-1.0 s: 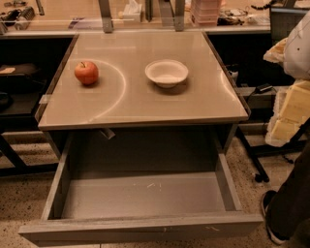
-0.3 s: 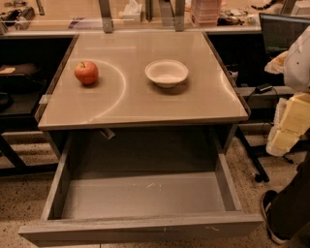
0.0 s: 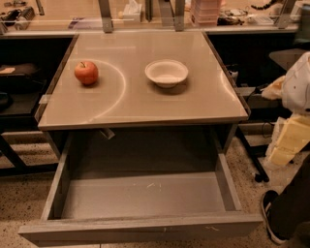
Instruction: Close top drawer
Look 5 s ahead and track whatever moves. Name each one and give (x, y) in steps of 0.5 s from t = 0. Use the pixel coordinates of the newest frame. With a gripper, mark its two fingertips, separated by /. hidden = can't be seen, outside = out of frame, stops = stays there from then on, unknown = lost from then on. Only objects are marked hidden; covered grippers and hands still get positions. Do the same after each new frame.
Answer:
gray wooden drawer: (142, 186) (142, 186) (142, 186) (142, 186) (142, 186) (142, 186) (142, 184) (142, 183) (142, 183) (142, 178) (141, 165)
white gripper with yellow fingers: (262, 94)/(270, 166) (256, 155)/(260, 186) (254, 183)/(256, 188) (250, 193)/(253, 198) (230, 217)/(232, 222) (211, 234)/(213, 239) (204, 237)/(206, 242) (199, 238)/(201, 243) (199, 238)/(201, 243) (198, 222)/(206, 246) (186, 200)/(187, 228)

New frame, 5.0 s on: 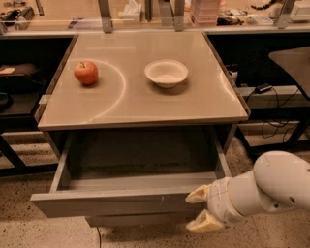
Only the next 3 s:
gray wooden drawer: (141, 165) (141, 159) (141, 153) (142, 147) (141, 144) (141, 139) (141, 138)
white gripper with yellow fingers: (186, 200)/(187, 228) (176, 191)/(177, 195) (174, 185)/(175, 189) (180, 181)/(181, 185) (184, 169)/(185, 173) (184, 163)/(186, 173) (184, 156)/(186, 185)

